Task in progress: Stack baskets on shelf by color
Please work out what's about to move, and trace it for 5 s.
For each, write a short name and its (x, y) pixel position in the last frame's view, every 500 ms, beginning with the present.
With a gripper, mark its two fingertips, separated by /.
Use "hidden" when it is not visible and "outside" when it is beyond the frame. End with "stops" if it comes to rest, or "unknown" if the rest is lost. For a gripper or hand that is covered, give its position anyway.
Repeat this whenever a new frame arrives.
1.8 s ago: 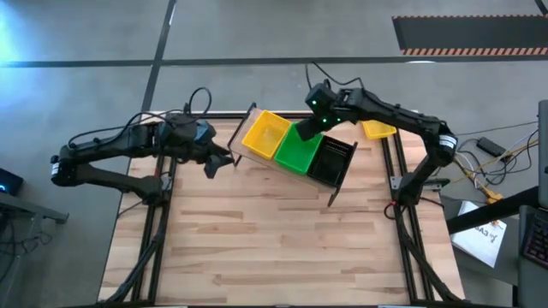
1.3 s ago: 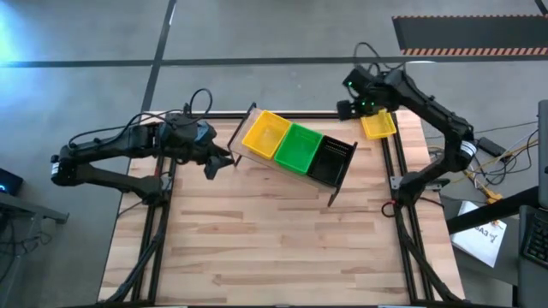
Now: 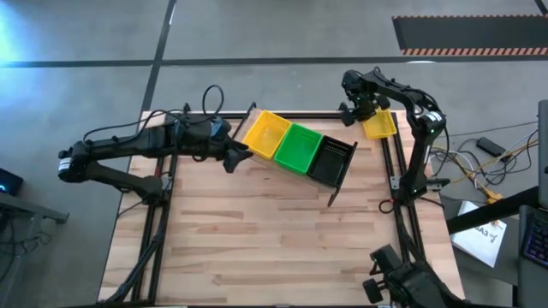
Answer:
yellow plastic basket: (378, 123) (353, 94) (296, 95) (260, 115) (265, 126) (266, 132) stops
robot's left gripper: (249, 147)/(253, 153) (245, 149)/(249, 155) (238, 143)/(240, 151) (221, 143)/(222, 150) (227, 146)/(229, 153) (231, 147)/(234, 154) (231, 146)/(234, 153) (235, 138)/(240, 142) (238, 135)/(239, 136) (243, 142)/(243, 142) (242, 138)/(242, 138)
robot's right gripper: (365, 118)/(365, 117) (357, 97)/(357, 97) (298, 107)/(298, 107) (269, 130)/(269, 130) (273, 140)/(273, 140) (279, 141)/(278, 140) (283, 136)/(279, 130) (309, 140)/(311, 136) (324, 169)/(324, 169) (329, 180)/(329, 180) (350, 171)/(350, 170)

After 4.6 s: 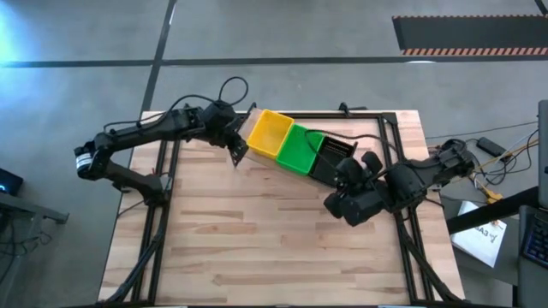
robot's left gripper: (245, 142)/(245, 142) (241, 137)/(241, 137) (231, 142)/(231, 142) (234, 137)/(234, 137) (261, 126)/(262, 126) (271, 125)/(271, 125) stops
robot's right gripper: (332, 178)/(333, 178) (353, 167)/(354, 167) (339, 201)/(339, 201) (359, 200)/(359, 200) (374, 204)/(374, 204) (359, 206)/(359, 206) (347, 183)/(347, 183) (342, 176)/(342, 176) (339, 173)/(339, 173) (336, 171)/(336, 171) (335, 178)/(335, 178)

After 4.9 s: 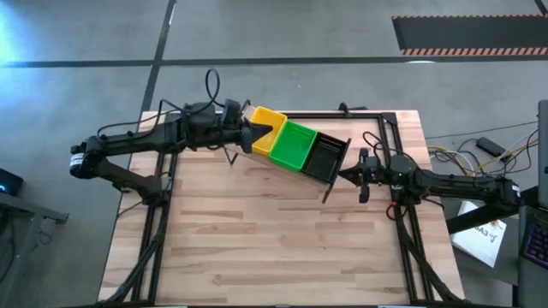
robot's left gripper: (272, 127)/(272, 127) (272, 127)/(272, 128) (272, 128)/(272, 128) (270, 129)/(270, 129) (232, 141)/(232, 141) (217, 159)/(217, 159) (215, 172)/(215, 172) (218, 175)/(218, 175) stops
robot's right gripper: (335, 175)/(335, 175) (337, 187)/(337, 187) (345, 187)/(345, 187) stops

